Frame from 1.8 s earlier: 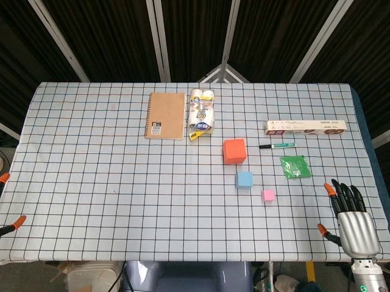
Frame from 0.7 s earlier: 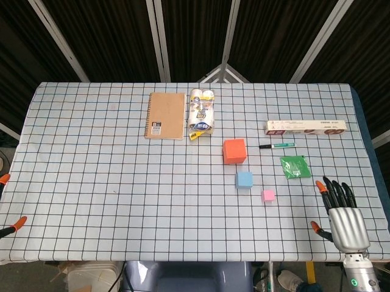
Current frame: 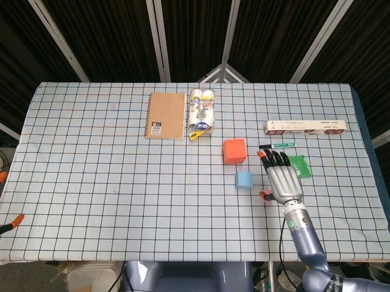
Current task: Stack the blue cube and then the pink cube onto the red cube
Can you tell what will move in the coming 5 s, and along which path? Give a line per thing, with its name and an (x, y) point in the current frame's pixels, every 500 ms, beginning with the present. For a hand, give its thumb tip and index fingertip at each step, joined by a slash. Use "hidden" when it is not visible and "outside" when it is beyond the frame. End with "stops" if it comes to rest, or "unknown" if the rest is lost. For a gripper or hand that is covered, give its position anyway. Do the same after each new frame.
blue cube: (244, 180) (244, 180) (244, 180) (244, 180) (244, 180) (244, 180) (246, 180) (245, 160) (234, 146) (225, 143) (228, 145)
left hand: (23, 215)/(6, 173) (22, 213)/(4, 171) (22, 213)/(4, 171) (22, 213)/(4, 171) (21, 213)/(4, 171) (21, 212)/(3, 170) (21, 212)/(4, 170) (21, 212)/(3, 169) (21, 211)/(2, 168) stops
right hand: (261, 193)/(258, 153) (254, 190)/(254, 159) (251, 190)/(251, 164) (248, 191)/(249, 167) (246, 190)/(247, 169) (245, 188)/(246, 170) (246, 187)/(247, 170) (246, 168)/(247, 150) (237, 155)/(236, 136) (229, 151)/(226, 133) (232, 152)/(228, 134)

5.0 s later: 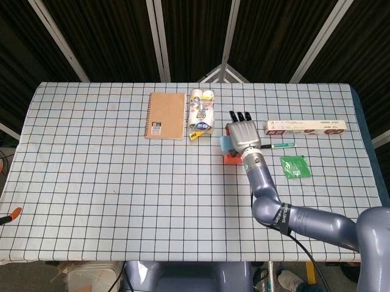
blue cube: (228, 145) (233, 144) stops
right hand: (232, 152)/(228, 134) (237, 152)/(233, 134) (239, 153)/(235, 135) (239, 153)/(235, 135) (239, 153)/(235, 132) (241, 154)/(235, 126) (256, 159)/(250, 122) (286, 179)/(283, 140) (285, 199)/(282, 165) (277, 210)/(274, 183) (275, 208)/(272, 185)

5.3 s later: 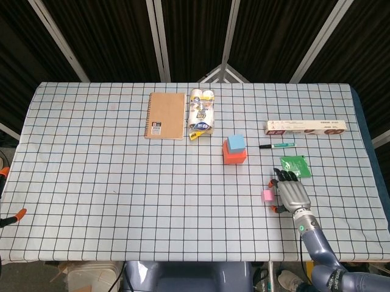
pink cube: (268, 196) (268, 196) (268, 196) (268, 195) (269, 191) (272, 158) (233, 146) (230, 140) (234, 139) (237, 137) (238, 139)
left hand: (26, 210)/(9, 169) (26, 210)/(9, 169) (26, 210)/(9, 169) (26, 210)/(9, 169) (25, 210)/(8, 169) (25, 210)/(7, 169) (21, 209)/(1, 167) stops
right hand: (272, 207)/(270, 186) (269, 205)/(268, 186) (269, 202)/(267, 187) (268, 201)/(267, 188) (269, 198)/(268, 184) (272, 165)/(271, 151) (235, 153)/(230, 139) (232, 147)/(228, 133) (235, 146)/(231, 131) (239, 144)/(235, 130) (240, 145)/(236, 131)

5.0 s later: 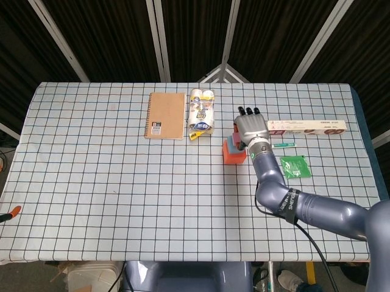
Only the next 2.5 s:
left hand: (20, 207)/(0, 165) (20, 207)/(0, 165) (21, 207)/(1, 165) (23, 209)/(5, 167) (25, 212)/(8, 169) (26, 213)/(9, 171)
right hand: (240, 145)/(236, 131) (239, 145)/(235, 129) (241, 149)/(235, 117) (262, 162)/(256, 127) (298, 188)/(297, 150) (319, 214)/(320, 176)

